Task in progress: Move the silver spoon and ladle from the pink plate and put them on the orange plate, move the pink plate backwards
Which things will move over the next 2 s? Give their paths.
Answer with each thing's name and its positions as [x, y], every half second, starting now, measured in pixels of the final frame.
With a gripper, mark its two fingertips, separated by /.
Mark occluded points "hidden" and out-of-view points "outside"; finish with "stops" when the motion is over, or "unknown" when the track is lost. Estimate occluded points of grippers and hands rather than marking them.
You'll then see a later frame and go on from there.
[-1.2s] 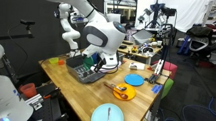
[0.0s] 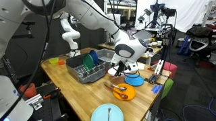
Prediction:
pink plate: [120, 71] [118, 73] [116, 75] stops
gripper: [116, 76]/[116, 76] [115, 80]/[115, 80] [114, 81]/[114, 80] [114, 81]/[114, 79] [115, 80]/[115, 75]

